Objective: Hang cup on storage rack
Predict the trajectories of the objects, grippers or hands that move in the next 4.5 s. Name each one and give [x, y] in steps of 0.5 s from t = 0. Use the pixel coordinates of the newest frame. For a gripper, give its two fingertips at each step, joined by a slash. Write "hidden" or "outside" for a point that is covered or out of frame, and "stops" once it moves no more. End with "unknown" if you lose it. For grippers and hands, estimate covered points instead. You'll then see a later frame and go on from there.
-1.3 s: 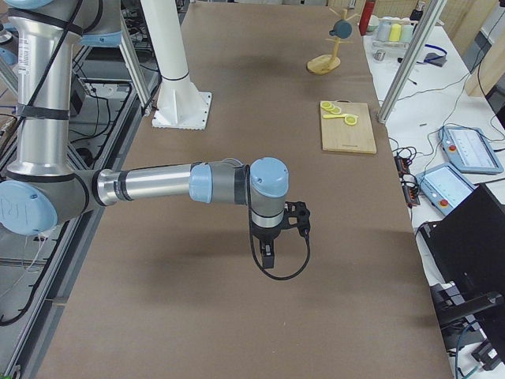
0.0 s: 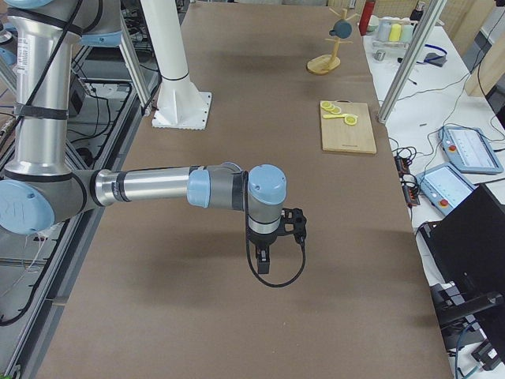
robot's right gripper: [259, 242]/[262, 270] [259, 247]/[261, 275] [258, 247]/[259, 275] [255, 249]/[255, 278] [254, 250]/[255, 278] [252, 250]/[253, 279] stops

